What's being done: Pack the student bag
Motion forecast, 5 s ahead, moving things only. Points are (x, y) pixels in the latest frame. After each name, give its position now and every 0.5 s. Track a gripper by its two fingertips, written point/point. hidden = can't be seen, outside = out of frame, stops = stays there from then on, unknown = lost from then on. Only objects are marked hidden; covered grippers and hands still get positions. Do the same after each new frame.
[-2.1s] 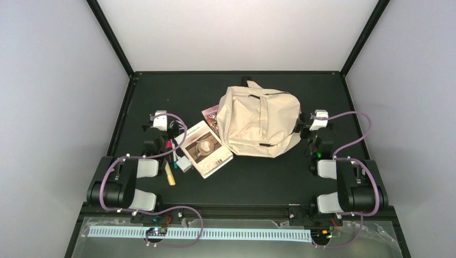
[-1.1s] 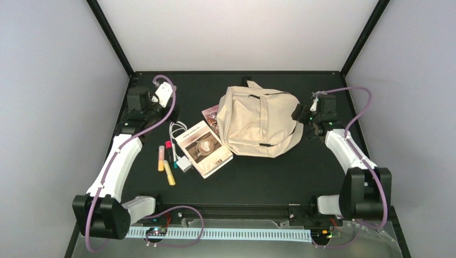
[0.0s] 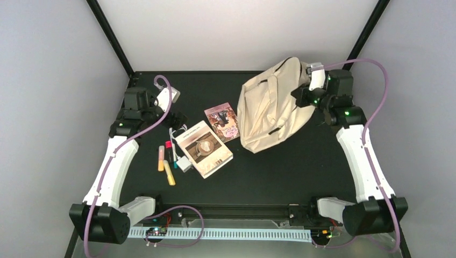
beige backpack: (274, 106) (261, 119) (219, 140) (226, 154) (233, 159) (233, 150) (230, 133) stops
left gripper: (180, 124)/(187, 118) (183, 120)/(189, 113) (187, 118)/(191, 113) (194, 129)/(198, 125) (205, 130)/(209, 126) (208, 121)/(211, 118) (203, 115)/(207, 111) (204, 116)/(207, 112) stops
right gripper: (292, 91)/(291, 94) (270, 89)/(269, 92) (221, 115)/(220, 119) (225, 129)/(226, 132) (227, 136)/(228, 138) (235, 124)/(236, 127) (240, 115)/(244, 121) (231, 133)/(239, 140) (224, 141)/(231, 150) (218, 148)/(224, 158) (215, 148)/(222, 159)

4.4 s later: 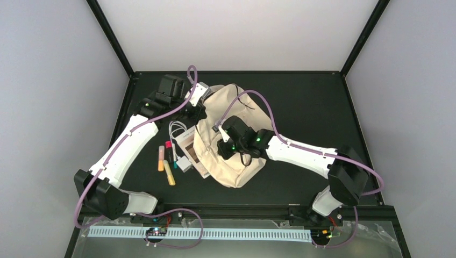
beige backpack: (232, 135) (232, 136) (232, 136) (231, 136) (229, 136) (226, 131) (225, 129) (225, 136) (226, 141) stops
left gripper: (203, 118)/(207, 115) (203, 119)/(206, 115) (202, 119)/(206, 116) (203, 121)/(206, 118) (204, 125)/(207, 122) (204, 126)/(207, 123) (206, 129)/(209, 126) (210, 139)/(213, 136) (212, 142)/(215, 139) (212, 132)/(215, 129) (212, 122)/(214, 119)
right gripper: (218, 148)/(224, 158) (216, 148)/(223, 159) (213, 148)/(221, 160) (220, 146)/(226, 155) (237, 135)/(240, 140) (249, 118)/(251, 123) (254, 108)/(255, 114) (258, 99)/(260, 107) (258, 101)/(259, 111) (249, 125)/(247, 137) (240, 148)/(235, 160)

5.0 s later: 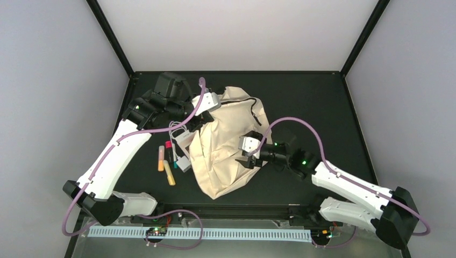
beige backpack: (227, 141) (227, 141) (227, 141) (227, 140) (230, 144) (234, 147) (237, 154) (234, 159) (233, 160) (234, 161) (243, 171)
left gripper: (212, 122)/(214, 119) (211, 121)/(214, 118) (210, 120)/(213, 118) (209, 120)/(212, 117) (210, 121)/(214, 118) (211, 122)/(215, 119) (213, 128)/(218, 125) (207, 135)/(219, 136) (204, 121)/(216, 120) (202, 106)/(213, 102) (201, 92)/(214, 88)
right gripper: (240, 148)/(236, 160) (236, 151)/(234, 165) (232, 154)/(233, 170) (228, 156)/(231, 174) (225, 157)/(230, 173) (222, 158)/(229, 172) (219, 159)/(226, 169) (217, 154)/(224, 164) (218, 151)/(223, 158) (220, 148)/(223, 153) (226, 154)/(229, 159)

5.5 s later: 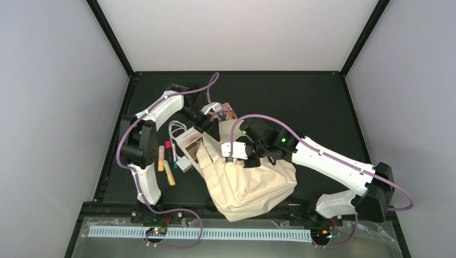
beige backpack: (245, 172) (243, 170) (248, 176) (240, 127) (216, 104) (212, 87) (164, 65) (118, 91) (118, 107) (121, 105) (127, 106)
white book with coffee photo: (204, 149) (204, 149) (204, 149) (202, 149) (183, 134) (182, 131) (183, 130) stops
white charger with cable: (180, 148) (180, 148) (180, 148) (180, 148) (169, 144) stops
left gripper: (209, 135)/(219, 140) (215, 127)/(224, 132) (220, 138)/(224, 137) (214, 99)/(218, 96) (196, 84)/(201, 80) (185, 69)/(190, 64) (147, 58)/(152, 53) (114, 80)/(118, 75) (112, 91)/(116, 86) (114, 92)/(119, 88) (118, 93)/(122, 89)
right gripper: (224, 155)/(227, 160) (224, 154)/(227, 159) (224, 155)/(227, 160) (224, 148)/(227, 153) (214, 135)/(216, 141) (217, 126)/(220, 141) (198, 134)/(206, 145) (157, 151)/(168, 163) (153, 162)/(167, 173) (158, 170)/(171, 181) (165, 172)/(175, 180)

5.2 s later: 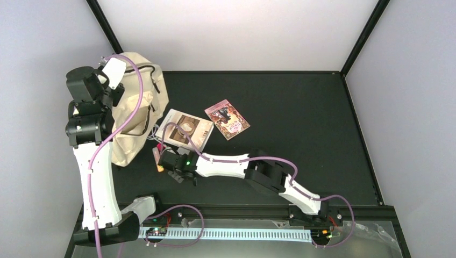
beige backpack: (130, 107) (157, 111) (189, 120) (196, 123) (177, 111) (122, 81) (111, 84) (116, 97) (122, 99) (124, 99) (126, 100)
yellow highlighter: hidden (189, 162) (179, 141) hidden hidden (113, 96) (117, 105) (123, 116) (128, 118) stops
left gripper: (119, 94)/(123, 90) (136, 96)/(140, 91) (158, 97)/(161, 93) (162, 101)/(165, 98) (148, 91)/(152, 87) (113, 72)/(117, 68) (104, 73)/(109, 68) (106, 79)/(110, 74) (109, 80)/(113, 75) stops
right gripper: (168, 172)/(177, 180) (186, 161)/(191, 168) (185, 141)/(184, 146) (174, 139)/(175, 150) (174, 131)/(178, 146) (163, 136)/(171, 148) (158, 145)/(169, 157) (156, 154)/(168, 166) (158, 156)/(170, 167) (164, 152)/(175, 162) (169, 148)/(179, 157)

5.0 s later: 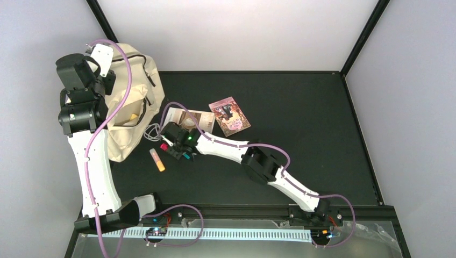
beige backpack: (126, 100) (128, 100) (129, 101) (139, 104) (154, 105) (154, 102) (150, 98) (145, 94) (125, 87) (134, 97) (130, 94)
yellow highlighter: (131, 118) (133, 119) (134, 120) (141, 122) (154, 123) hidden hidden hidden hidden hidden hidden
white pen with teal cap: (179, 150) (180, 149) (181, 150) (191, 154) (200, 155) hidden hidden hidden hidden hidden hidden
left gripper: (111, 81)/(115, 76) (113, 81)/(117, 76) (115, 82)/(119, 77) (123, 86)/(127, 81) (135, 90)/(140, 86) (134, 86)/(138, 82) (129, 80)/(133, 75) (124, 74)/(128, 69) (110, 72)/(114, 67) (115, 76)/(119, 71) (116, 76)/(120, 71)
right gripper: (170, 148)/(180, 157) (175, 151)/(183, 158) (177, 152)/(182, 156) (188, 156)/(193, 161) (201, 154)/(202, 159) (193, 148)/(196, 155) (181, 141)/(187, 150) (168, 135)/(178, 146) (162, 151)/(174, 162) (160, 156)/(173, 167) (160, 156)/(172, 166)

